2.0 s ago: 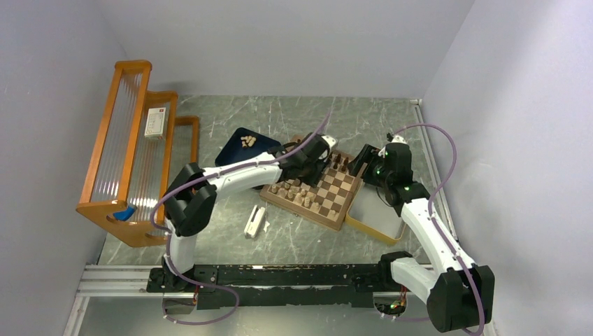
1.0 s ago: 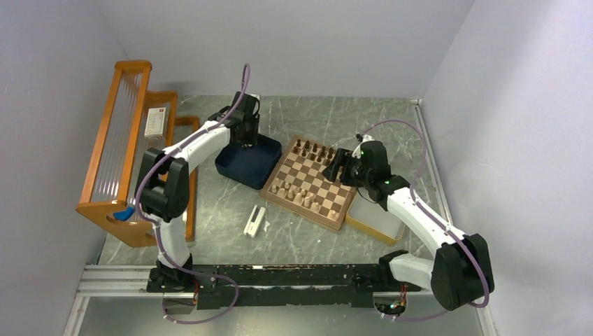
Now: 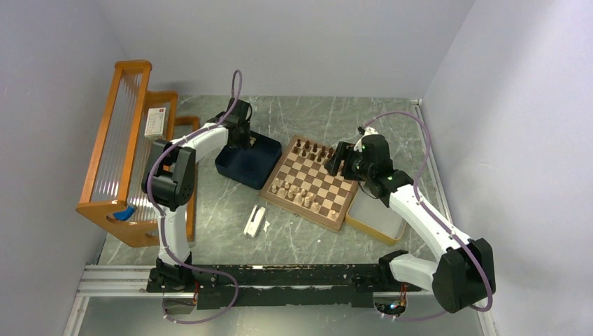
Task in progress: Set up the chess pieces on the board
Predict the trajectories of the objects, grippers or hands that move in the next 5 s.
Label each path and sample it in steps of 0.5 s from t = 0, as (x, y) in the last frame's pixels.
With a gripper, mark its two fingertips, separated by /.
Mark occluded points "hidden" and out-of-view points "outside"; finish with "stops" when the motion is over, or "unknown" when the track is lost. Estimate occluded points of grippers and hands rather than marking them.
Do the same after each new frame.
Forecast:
light wooden pawn: hidden hidden hidden hidden hidden hidden hidden (272, 159) (277, 170) stops
robot's left gripper: (242, 146)/(247, 146) (243, 148)/(248, 148) (243, 149)/(249, 149) (244, 145)/(250, 146) (245, 145)/(248, 145) (244, 146)/(247, 146) (248, 143)/(251, 143) (268, 161)/(271, 163) (275, 173)/(277, 175) stops
robot's right gripper: (326, 165)/(343, 168) (328, 163)/(346, 166) (332, 164)/(350, 166) (333, 163)/(351, 166) (333, 163)/(351, 166) (330, 164)/(347, 167) (316, 162)/(328, 165) (287, 165)/(294, 168) (279, 169)/(282, 171) stops

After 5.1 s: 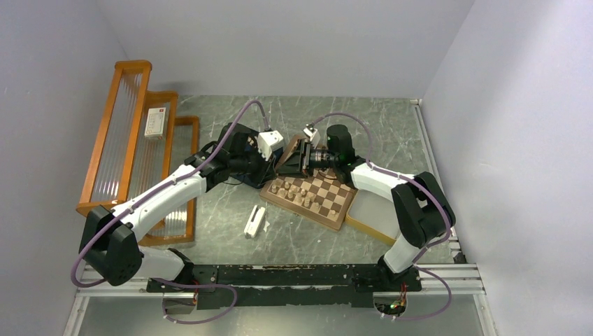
light wooden pawn: (277, 173) (278, 172) (281, 170) (308, 170) (328, 184) hidden hidden hidden hidden hidden hidden
robot's left gripper: (275, 174)/(277, 177) (277, 174)/(279, 176) (270, 167)/(281, 180) (259, 157)/(279, 170) (235, 153)/(257, 157) (228, 159)/(250, 162) stops
robot's right gripper: (276, 171)/(278, 173) (277, 171)/(277, 172) (283, 167)/(284, 168) (310, 163)/(312, 164) (330, 179)/(332, 179) (335, 202)/(337, 202) (337, 205)/(339, 206) (337, 206)/(339, 206) (336, 203)/(339, 204) (336, 204)/(340, 205) (335, 206)/(343, 207)

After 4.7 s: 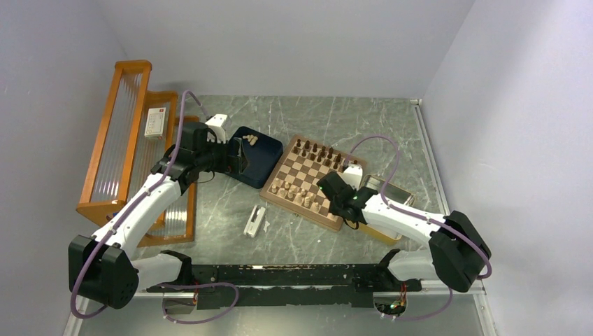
robot's left gripper: (226, 159)/(248, 163) (224, 158)/(247, 162) (223, 158)/(246, 162) (235, 144)/(255, 146) (244, 146)/(255, 148) (249, 142)/(256, 144) (251, 141)/(258, 144) (256, 143)/(258, 144) (253, 144)/(258, 146) (254, 141)/(255, 141) (255, 139)/(255, 139)
robot's right gripper: (335, 206)/(342, 207) (333, 200)/(341, 201) (327, 180)/(338, 182) (312, 170)/(335, 172) (314, 169)/(336, 170) (314, 169)/(337, 169) (315, 172)/(338, 172) (315, 172)/(338, 172) (316, 173)/(338, 173) (316, 172)/(338, 172) (308, 174)/(329, 167)

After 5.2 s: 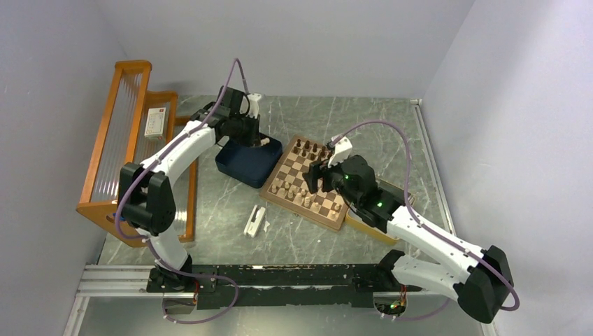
light wooden chess piece: (264, 142) hidden hidden hidden hidden hidden hidden hidden hidden hidden (298, 162)
robot's left gripper: (261, 145)/(262, 145) (281, 171)/(281, 171) (279, 173)/(281, 174) (248, 155)/(262, 161) (229, 151)/(253, 161) (224, 149)/(249, 158) (223, 149)/(248, 158) (222, 149)/(248, 157) (222, 149)/(248, 158) (254, 155)/(272, 162) (283, 158)/(291, 165)
robot's right gripper: (304, 173)/(324, 164) (295, 182)/(307, 163) (294, 179)/(303, 163) (308, 167)/(319, 159) (324, 178)/(328, 174) (319, 193)/(324, 188) (319, 196)/(324, 190) (319, 196)/(323, 192) (323, 189)/(325, 187) (315, 164)/(317, 163) (294, 151)/(295, 151)

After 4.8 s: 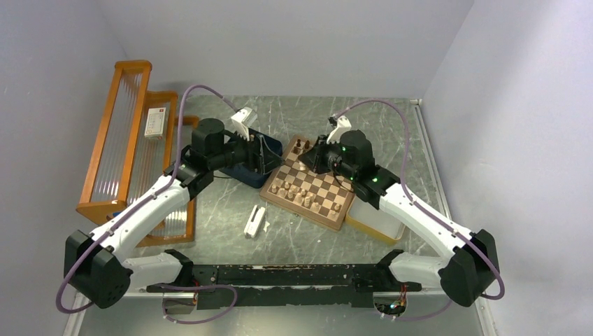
light wooden chess piece: (301, 164) (294, 159) (293, 162) (293, 168) (290, 169) (288, 166) (288, 168) (288, 170) (291, 171) (319, 178) (325, 194)
robot's left gripper: (273, 155)/(284, 162) (287, 162)/(294, 168) (291, 164)/(293, 166) (290, 169)/(291, 172) (290, 173)/(290, 176) (286, 169)/(287, 172) (286, 172)/(287, 175) (287, 174)/(288, 177) (284, 168)/(289, 184) (275, 160)/(287, 177) (255, 157)/(273, 172)
robot's right gripper: (301, 156)/(303, 156) (290, 148)/(291, 148) (291, 153)/(292, 153) (294, 164)/(296, 163) (295, 169)/(297, 169) (292, 176)/(296, 175) (290, 174)/(296, 173) (290, 170)/(293, 169) (294, 169)/(295, 168) (324, 174)/(325, 174) (329, 196)/(330, 196)

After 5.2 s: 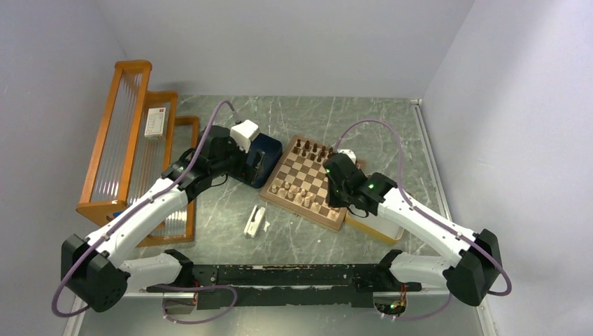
robot's left gripper: (241, 153)/(262, 168) (227, 148)/(252, 161) (225, 147)/(250, 160) (224, 148)/(249, 160) (224, 148)/(249, 160) (224, 148)/(249, 160) (224, 148)/(249, 160) (224, 148)/(249, 161) (225, 150)/(250, 162) (229, 153)/(253, 164) (240, 153)/(256, 157)
robot's right gripper: (330, 200)/(330, 200) (327, 207)/(328, 207) (327, 209)/(328, 209) (327, 209)/(328, 209) (327, 209)/(327, 209) (326, 208)/(327, 208) (325, 208)/(328, 208) (323, 209)/(331, 208) (323, 207)/(331, 206) (319, 196)/(332, 195) (313, 176)/(336, 174)

